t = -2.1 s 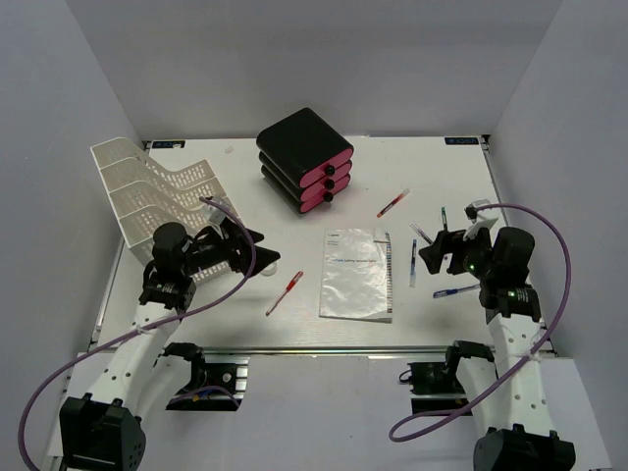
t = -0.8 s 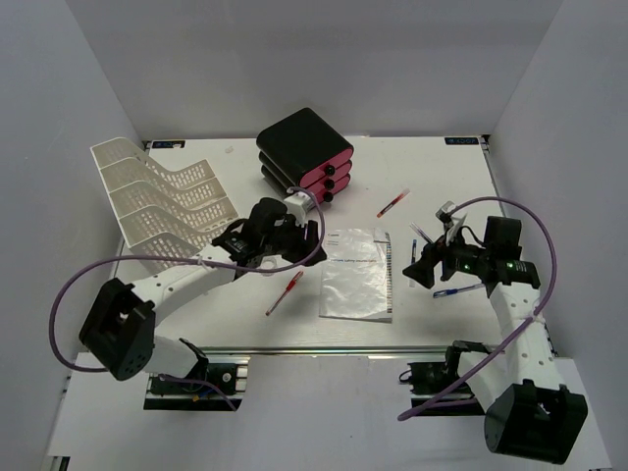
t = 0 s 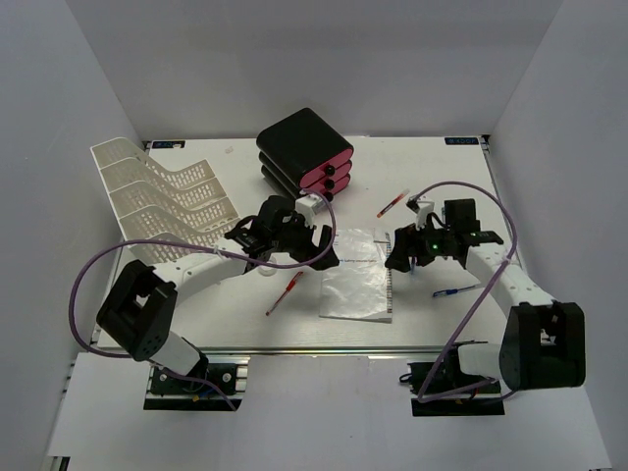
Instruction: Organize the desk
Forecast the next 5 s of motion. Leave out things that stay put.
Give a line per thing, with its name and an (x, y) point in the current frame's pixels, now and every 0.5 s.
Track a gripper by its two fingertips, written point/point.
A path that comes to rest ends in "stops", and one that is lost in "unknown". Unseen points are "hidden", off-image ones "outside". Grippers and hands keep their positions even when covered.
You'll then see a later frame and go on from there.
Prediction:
white paper booklet: (356, 275) (356, 275) (356, 275) (356, 275) (357, 275) (360, 274) (364, 274) (370, 269) (370, 255) stops
robot's left gripper: (318, 250)/(338, 262) (320, 259)/(339, 268) (321, 266)/(340, 274) (319, 271)/(338, 278) (321, 274)/(340, 281) (327, 276)/(344, 283) (329, 280)/(346, 287) (320, 260)/(340, 270) (318, 259)/(337, 267) (338, 246)/(353, 256) (353, 244)/(353, 244)
robot's right gripper: (386, 263)/(405, 253) (380, 259)/(399, 252) (377, 260)/(395, 256) (376, 257)/(393, 254) (375, 259)/(390, 257) (374, 261)/(384, 259) (376, 254)/(377, 253) (377, 241)/(377, 241) (379, 229)/(379, 229) (378, 235)/(378, 235) (378, 242)/(378, 242)

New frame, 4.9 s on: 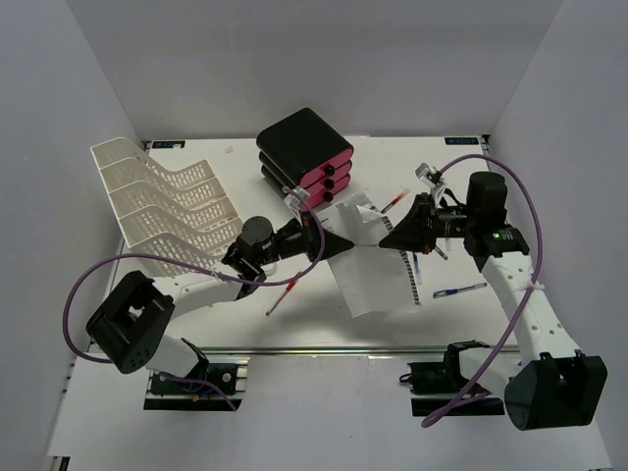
white paper booklet: (369, 255) (351, 243) (307, 212) (281, 190) (300, 193) (325, 236) (342, 244) (346, 245) (343, 234) (325, 206) (285, 187)
robot's left gripper: (353, 244)/(353, 244) (336, 238)/(336, 238) (293, 209)/(293, 209) (247, 189)/(247, 189) (280, 185)/(280, 185) (318, 238)/(318, 238) (329, 239)/(329, 239) (334, 239)/(334, 239) (325, 224)/(331, 240) (260, 195)/(288, 221) (262, 185)/(288, 215)
robot's right gripper: (378, 241)/(378, 241) (381, 246)/(388, 230) (390, 251)/(396, 240) (389, 269)/(390, 267) (384, 287)/(389, 262) (381, 250)/(384, 216) (374, 247)/(373, 211) (358, 237)/(357, 221) (354, 223)/(354, 221) (339, 192)/(339, 191) (286, 177)/(286, 176)

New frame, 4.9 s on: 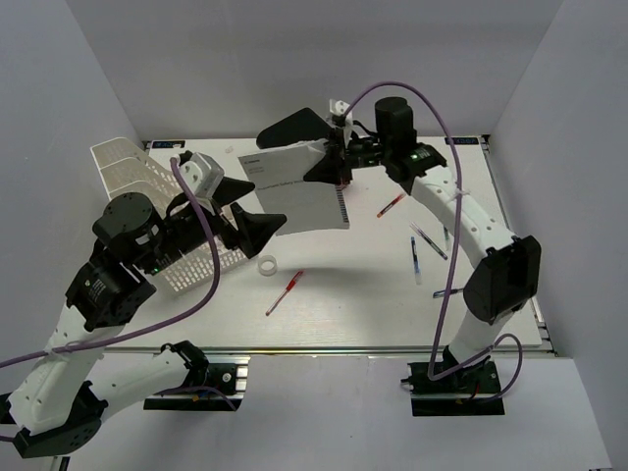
white paper booklet: (295, 187) (254, 185) (230, 194) (211, 204) (199, 212) (197, 216) stops
robot's left gripper: (258, 185)/(286, 214) (274, 182)/(297, 213) (274, 186)/(298, 217) (270, 188)/(293, 219) (267, 194)/(290, 226) (265, 206)/(288, 237) (262, 209)/(284, 240) (272, 215)/(292, 237) (319, 247)/(323, 249) (292, 238)/(315, 255) (280, 232)/(306, 249)
robot's right gripper: (302, 177)/(302, 175) (253, 175)/(253, 174) (235, 183)/(235, 182) (217, 201)/(216, 200) (203, 213)/(202, 212) (202, 222)/(198, 213) (213, 225)/(204, 198) (288, 164)/(301, 137) (348, 188)/(361, 180) (339, 188)/(349, 188) (328, 173)/(341, 175)

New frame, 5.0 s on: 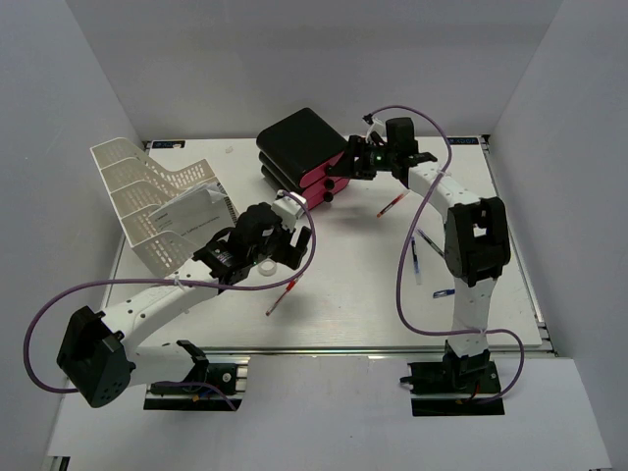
pink drawer with black knob: (314, 154) (314, 154) (319, 161) (327, 170) (332, 175) stops
robot's left gripper: (280, 232)/(306, 249) (280, 233)/(306, 249) (282, 234)/(307, 251) (286, 235)/(310, 252) (289, 236)/(312, 254) (293, 240)/(315, 258) (309, 264)/(311, 266) (293, 277)/(306, 283) (280, 287)/(294, 293) (280, 293)/(290, 298) (286, 292)/(292, 295)
robot's right gripper: (328, 173)/(341, 175) (323, 168)/(334, 170) (326, 173)/(332, 174) (338, 189)/(345, 190) (340, 193)/(355, 193) (345, 194)/(361, 192) (379, 216)/(380, 215) (383, 249)/(391, 240) (390, 249)/(397, 240) (395, 246)/(402, 238) (398, 245)/(405, 237)

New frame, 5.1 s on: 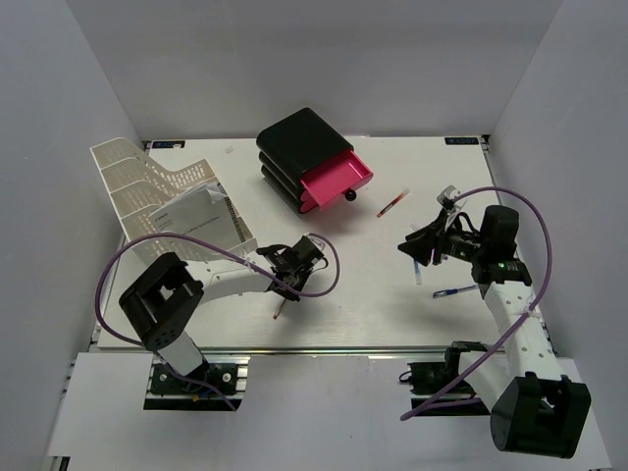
red pen: (289, 295) (308, 268) (335, 221) (352, 190) hidden hidden hidden hidden hidden hidden hidden
robot's left gripper: (290, 293)/(291, 294) (299, 289)/(300, 289) (339, 207)/(339, 208) (349, 173)/(349, 173) (339, 162)/(339, 162) (336, 162)/(339, 164) (338, 162)/(340, 164) (303, 210)/(319, 222) (302, 235)/(318, 250) (296, 231)/(308, 243) (295, 231)/(308, 243)
robot's right gripper: (398, 244)/(405, 237) (400, 244)/(408, 235) (408, 238)/(408, 238) (412, 236)/(412, 236) (416, 235)/(416, 235) (418, 234)/(418, 234) (421, 234)/(421, 234) (421, 237)/(433, 230) (447, 225)/(458, 221) (438, 274)/(447, 255) (454, 288)/(456, 271)

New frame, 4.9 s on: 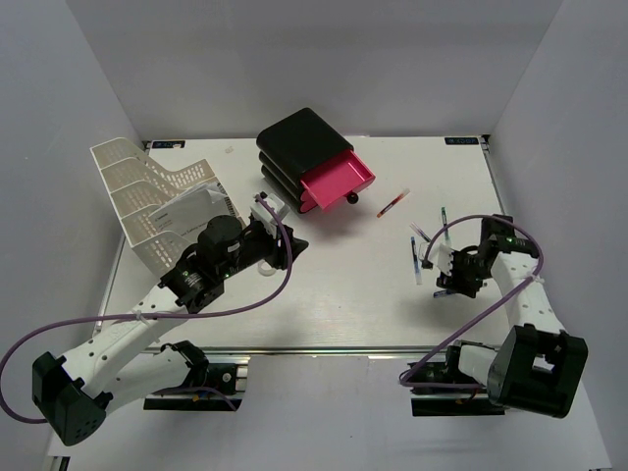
blue pen: (459, 289) (459, 289) (459, 286) (459, 282) (448, 274) (438, 269) hidden hidden hidden (345, 191) (345, 191)
robot's left gripper: (295, 231)/(308, 243) (295, 231)/(308, 243) (294, 230)/(307, 242) (293, 229)/(306, 241) (290, 227)/(304, 238) (286, 226)/(300, 237) (275, 221)/(290, 230) stops
robot's right gripper: (452, 290)/(454, 273) (455, 292)/(456, 274) (455, 294)/(454, 278) (455, 288)/(454, 281) (453, 281)/(453, 281) (414, 239)/(414, 239) (354, 176)/(354, 176) (334, 175)/(334, 175) (333, 181)/(332, 169) (337, 180)/(337, 180) (382, 207)/(382, 207)

